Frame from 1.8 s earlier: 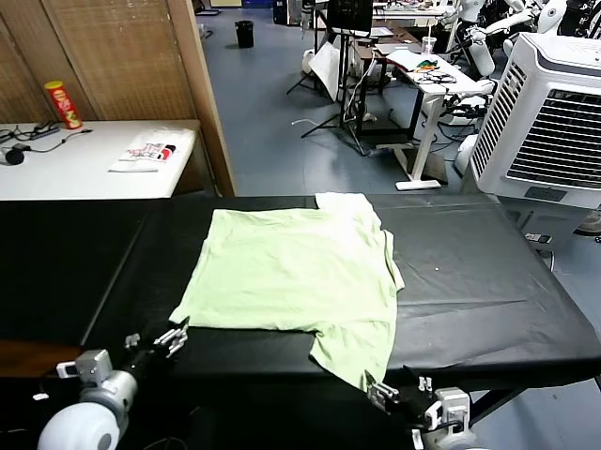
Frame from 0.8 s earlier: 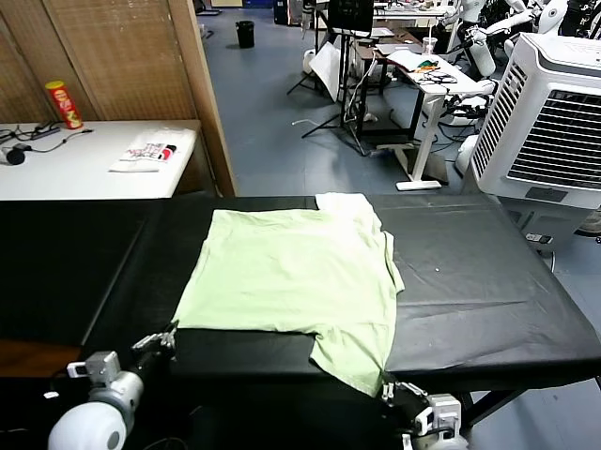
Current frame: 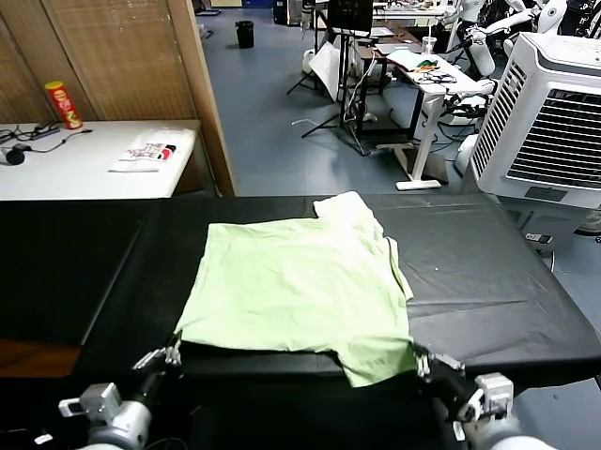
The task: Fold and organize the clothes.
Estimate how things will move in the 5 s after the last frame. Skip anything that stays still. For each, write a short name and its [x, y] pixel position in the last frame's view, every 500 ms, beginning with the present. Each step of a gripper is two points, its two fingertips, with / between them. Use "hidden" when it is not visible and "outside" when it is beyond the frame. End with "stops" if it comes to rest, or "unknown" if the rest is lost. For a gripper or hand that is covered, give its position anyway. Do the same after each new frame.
light green shirt: [306, 288] [305, 266] [304, 265] [302, 263] [300, 262] [300, 263] [301, 279] [300, 295] stops
robot's left gripper: [183, 332]/[186, 331] [187, 302]/[190, 301] [187, 285]/[190, 285] [175, 285]/[196, 282] [169, 304]/[204, 299] [184, 305]/[188, 305] [178, 320]/[181, 320] [168, 345]/[183, 345] [142, 313]/[184, 311] [170, 249]/[203, 247] [189, 249]/[218, 247]
robot's right gripper: [411, 324]/[407, 325] [403, 272]/[400, 272] [385, 254]/[383, 254] [398, 264]/[372, 270] [399, 296]/[373, 304] [391, 301]/[388, 302] [407, 320]/[405, 321] [425, 343]/[406, 349] [442, 272]/[404, 281] [414, 212]/[384, 215] [383, 216]/[356, 218]

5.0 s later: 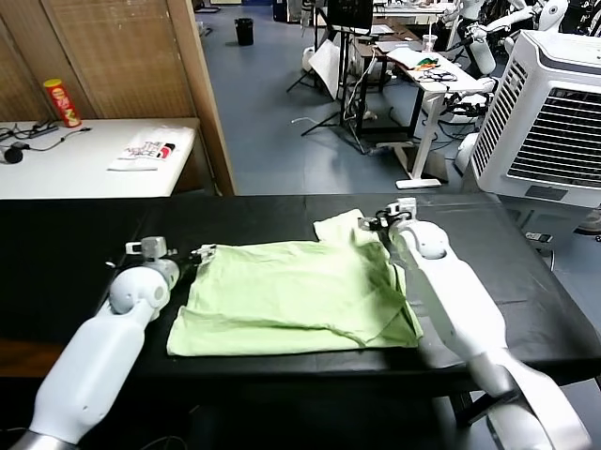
light green shirt: [300, 295] [300, 295] [300, 294] [295, 298] [291, 303] [291, 309] stops
robot's left gripper: [189, 249]/[218, 247] [198, 249]/[217, 248] [209, 244]/[211, 243] [193, 245]/[196, 245] [181, 265]/[184, 266] [178, 301]/[181, 301] [184, 314]/[188, 315] [164, 295]/[200, 295] [174, 277]/[205, 273] [187, 277]/[211, 273] [192, 275]/[195, 274]
robot's right gripper: [383, 216]/[356, 218] [369, 227]/[354, 228] [367, 223]/[365, 223] [384, 221]/[381, 222] [391, 262]/[388, 262] [390, 294]/[387, 295] [397, 296]/[384, 300] [423, 263]/[390, 270] [394, 259]/[364, 264] [385, 261]/[367, 264] [378, 265]/[376, 265]

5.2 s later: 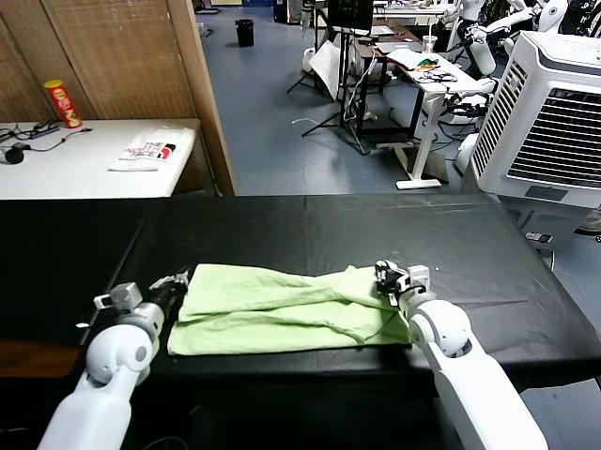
light green shirt: [292, 309] [292, 309] [293, 310] [291, 311] [290, 313] [290, 313] [290, 313] [268, 310] [206, 305] [233, 304] [250, 304]
robot's left gripper: [190, 270]/[192, 269] [190, 279]/[218, 271] [204, 277]/[208, 276] [191, 281]/[194, 281] [174, 286]/[197, 282] [166, 306]/[201, 299] [184, 316]/[204, 312] [184, 306]/[188, 305] [98, 291]/[102, 291] [177, 282]/[180, 282] [278, 285]/[282, 285]
robot's right gripper: [378, 265]/[375, 266] [375, 266]/[373, 267] [377, 265]/[375, 265] [383, 266]/[381, 266] [396, 265]/[374, 268] [396, 264]/[364, 270] [394, 264]/[361, 272] [395, 262]/[362, 270] [391, 265]/[358, 272] [403, 275]/[369, 280] [406, 282]/[372, 286]

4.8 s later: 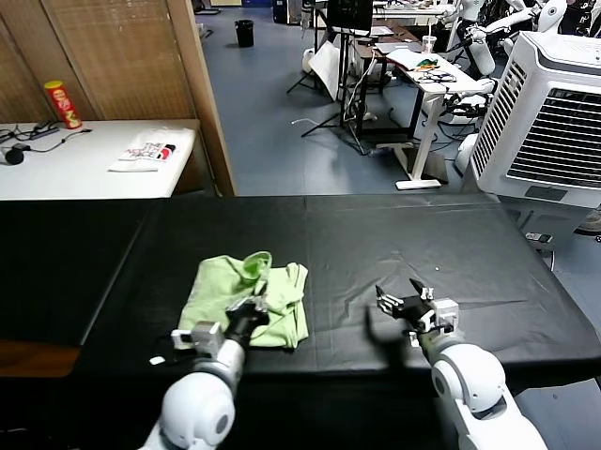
light green shirt: [246, 303] [256, 305] [258, 306] [260, 307] [259, 307] [272, 299] [273, 299] [274, 299] [264, 300] [228, 302] [150, 300]
robot's left gripper: [253, 283]/[256, 283] [286, 286]/[289, 286] [299, 286]/[327, 286] [207, 275]/[243, 272] [165, 286]/[202, 279] [173, 288]/[208, 280] [206, 289]/[234, 281] [214, 293]/[239, 287] [229, 289]/[237, 287] [195, 300]/[198, 299] [114, 286]/[118, 286]
robot's right gripper: [409, 280]/[375, 285] [400, 282]/[367, 287] [382, 274]/[349, 282] [318, 258]/[289, 275] [298, 268]/[271, 289] [336, 251]/[306, 265] [331, 254]/[301, 267] [342, 258]/[310, 271] [346, 260]/[314, 273] [347, 261]/[315, 273] [340, 259]/[308, 272]

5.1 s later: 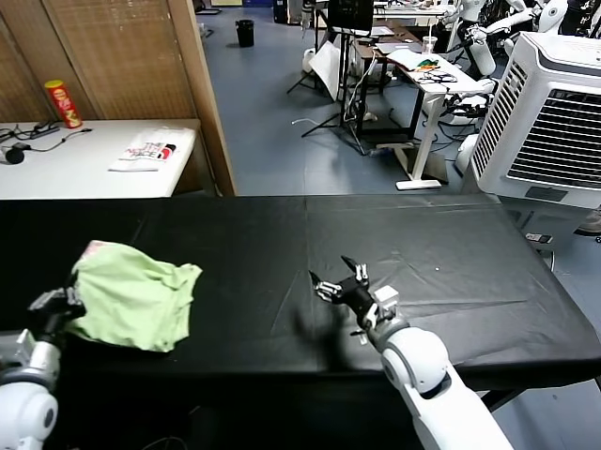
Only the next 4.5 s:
light green shirt: [132, 297] [149, 294] [197, 291] [234, 304] [256, 311] [266, 305] [290, 291] [296, 289] stops
robot's left gripper: [95, 280]/[98, 279] [102, 262]/[106, 262] [223, 266]/[227, 266] [288, 273]/[308, 277] [229, 276]/[270, 281] [191, 291]/[232, 292] [188, 296]/[228, 296] [184, 298]/[224, 298] [163, 323]/[207, 324] [158, 367]/[202, 367]
robot's right gripper: [340, 259]/[308, 271] [348, 263]/[316, 276] [371, 276]/[339, 287] [364, 288]/[332, 300] [333, 286]/[305, 286] [307, 280]/[295, 276] [322, 258]/[319, 259] [366, 242]/[340, 261] [438, 302]/[399, 308] [467, 337]/[421, 338]

